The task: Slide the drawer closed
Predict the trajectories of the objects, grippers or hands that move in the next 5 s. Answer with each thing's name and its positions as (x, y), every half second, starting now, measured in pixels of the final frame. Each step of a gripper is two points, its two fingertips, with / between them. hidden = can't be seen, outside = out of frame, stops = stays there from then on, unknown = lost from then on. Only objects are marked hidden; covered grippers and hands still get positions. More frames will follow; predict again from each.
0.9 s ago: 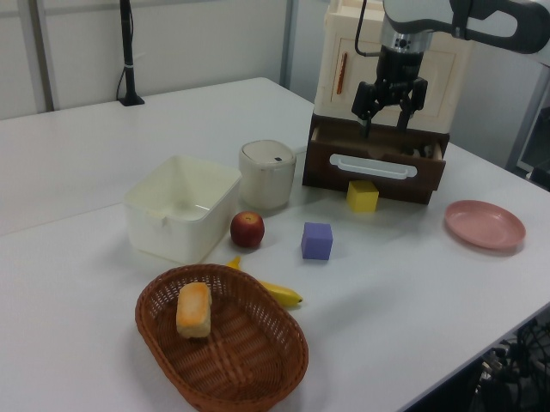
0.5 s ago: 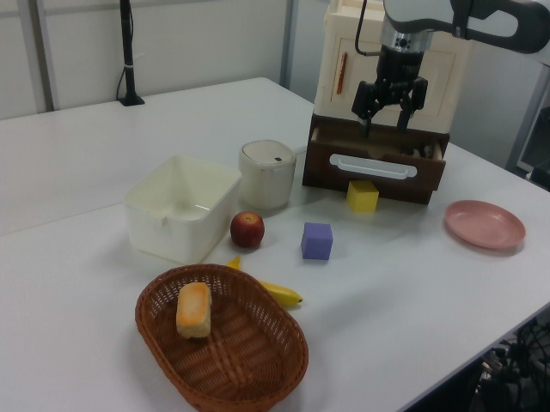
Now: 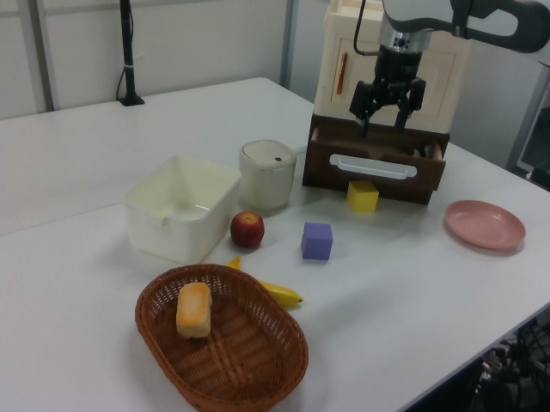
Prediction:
gripper: (397, 131)/(362, 136) (386, 140)/(367, 142) (381, 154)/(380, 154) (377, 166)/(377, 166) (371, 180)/(370, 180) (363, 184)/(363, 184) (366, 181)/(366, 180) (370, 179)/(370, 179) (372, 174)/(372, 174) (372, 167)/(371, 167) (370, 165)/(370, 165)

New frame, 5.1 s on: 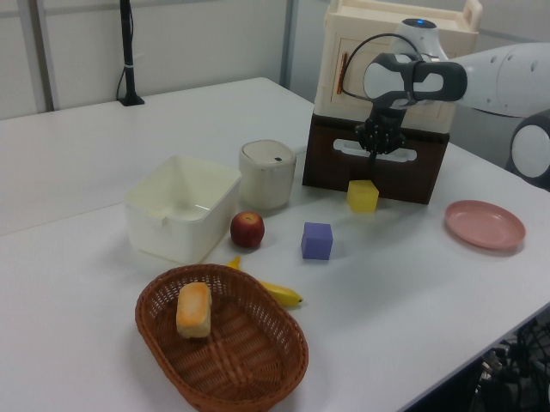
gripper: (371, 164)/(371, 163) (371, 158)/(371, 158) (370, 158)/(370, 158) (369, 154)/(369, 154) (368, 147)/(367, 147) (367, 148)/(367, 148) (326, 167)/(326, 167) (305, 151)/(304, 151) (352, 141)/(345, 143) (380, 128)/(349, 136) (399, 122)/(365, 123)

